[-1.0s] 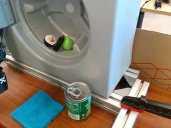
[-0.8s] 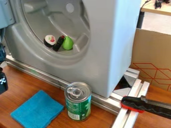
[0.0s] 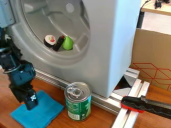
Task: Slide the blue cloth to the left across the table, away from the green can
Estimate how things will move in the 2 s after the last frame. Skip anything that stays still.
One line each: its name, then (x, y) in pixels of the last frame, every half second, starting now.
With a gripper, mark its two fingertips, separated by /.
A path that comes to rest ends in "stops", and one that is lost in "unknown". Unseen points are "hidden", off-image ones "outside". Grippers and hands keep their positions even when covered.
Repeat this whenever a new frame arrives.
blue cloth: (38, 111) (36, 108) (32, 102) (15, 92) (8, 96)
black robot gripper: (21, 102)/(30, 110) (23, 108)/(33, 115) (21, 104)/(32, 112) (4, 92)/(15, 100) (0, 96)/(6, 104)

